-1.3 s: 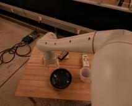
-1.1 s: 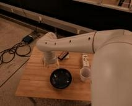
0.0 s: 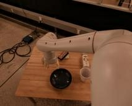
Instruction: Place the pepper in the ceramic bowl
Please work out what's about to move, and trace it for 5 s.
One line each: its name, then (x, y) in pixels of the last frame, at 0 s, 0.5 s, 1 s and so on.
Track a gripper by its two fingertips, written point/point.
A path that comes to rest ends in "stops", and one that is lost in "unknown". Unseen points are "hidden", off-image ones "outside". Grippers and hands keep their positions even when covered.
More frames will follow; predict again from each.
red pepper: (45, 62) (45, 62) (45, 62) (45, 62) (45, 62) (45, 62) (45, 62) (45, 62) hidden (46, 61) (50, 63)
robot's right gripper: (46, 70)/(59, 68) (46, 70)/(59, 68) (46, 70)/(59, 68) (43, 67)/(55, 65) (39, 66)/(50, 62) (39, 64)/(49, 60) (39, 63)/(48, 59) (40, 63)/(49, 59) (43, 62)/(47, 61) (45, 61)/(46, 61) (48, 61)/(49, 61)

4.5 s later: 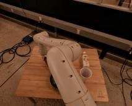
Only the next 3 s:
red pepper: (46, 61) (50, 63) (58, 68) (62, 74) (62, 76) (62, 77) (61, 79)
robot's right gripper: (45, 61)/(46, 61) (48, 61)/(49, 61) (56, 65)/(56, 65) (60, 72)/(61, 71) (58, 75)/(64, 73) (54, 76)/(67, 71) (54, 75)/(66, 71)

